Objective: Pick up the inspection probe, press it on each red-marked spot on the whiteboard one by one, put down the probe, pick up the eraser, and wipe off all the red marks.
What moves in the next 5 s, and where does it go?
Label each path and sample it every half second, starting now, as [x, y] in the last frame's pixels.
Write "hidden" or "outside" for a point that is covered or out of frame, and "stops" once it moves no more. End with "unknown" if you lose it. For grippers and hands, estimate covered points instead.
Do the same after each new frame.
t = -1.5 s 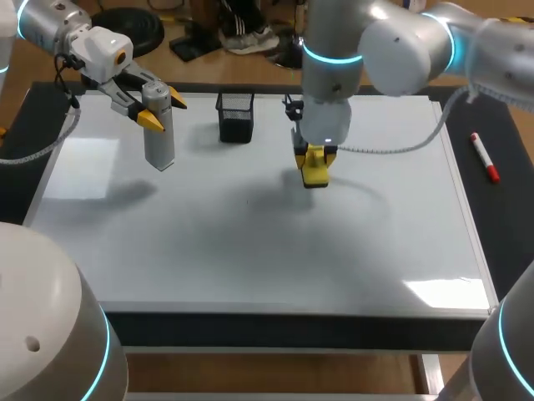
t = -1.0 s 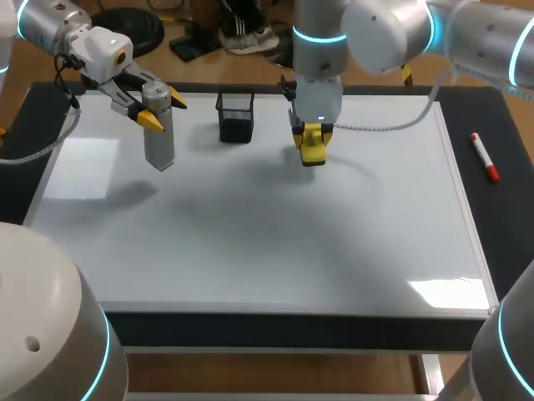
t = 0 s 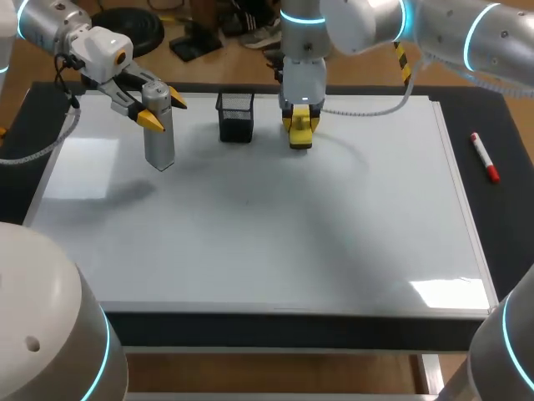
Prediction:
robot's right gripper: [301, 127] [298, 128] [299, 129] [302, 128] [315, 126] [327, 114] [336, 100] [351, 85] [352, 76] stops

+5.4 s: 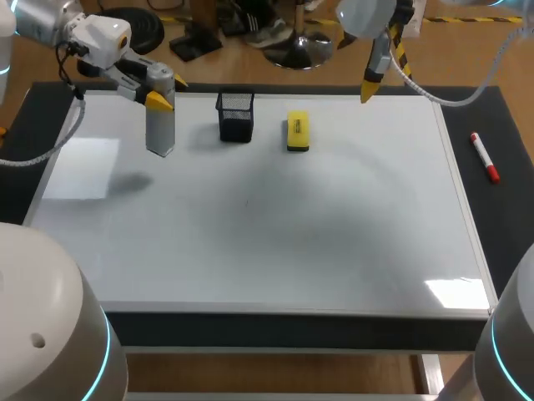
gray inspection probe: [160, 109] [159, 90] [174, 68] [190, 57] [205, 52] [220, 55] [228, 57] [230, 59] [232, 64] [234, 71] [235, 83]
robot's left gripper: [175, 93] [175, 69] [189, 46] [206, 34] [218, 29] [235, 33] [242, 35] [242, 35] [243, 41] [245, 48] [246, 62]

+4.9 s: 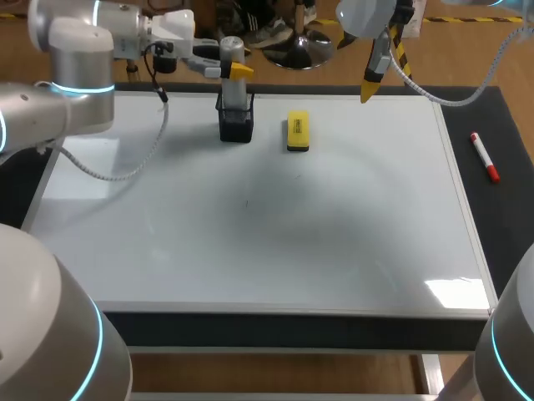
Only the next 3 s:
gray inspection probe: [234, 82] [235, 87] [235, 92] [235, 94] stops
robot's left gripper: [246, 60] [247, 68] [247, 70] [246, 74] [244, 74] [231, 67] [215, 67]

